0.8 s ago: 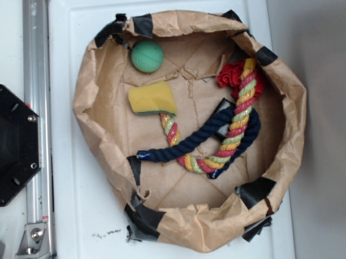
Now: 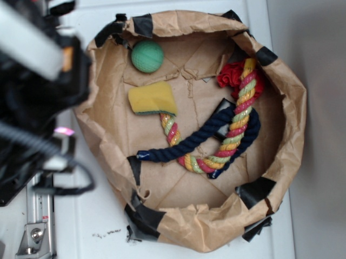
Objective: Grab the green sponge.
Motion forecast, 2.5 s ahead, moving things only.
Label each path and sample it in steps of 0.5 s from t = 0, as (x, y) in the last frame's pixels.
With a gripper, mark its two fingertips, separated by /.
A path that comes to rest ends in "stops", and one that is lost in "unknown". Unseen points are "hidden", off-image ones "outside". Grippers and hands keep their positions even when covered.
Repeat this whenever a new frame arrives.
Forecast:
yellow and green sponge: (152, 99) (152, 99) (152, 99) (153, 99) (156, 99) (162, 101)
robot's right gripper: (67, 60)/(66, 138) (153, 23)/(148, 84) (161, 64)/(144, 110) (171, 79)/(156, 120) (169, 86)/(160, 111) (173, 84)/(165, 109)

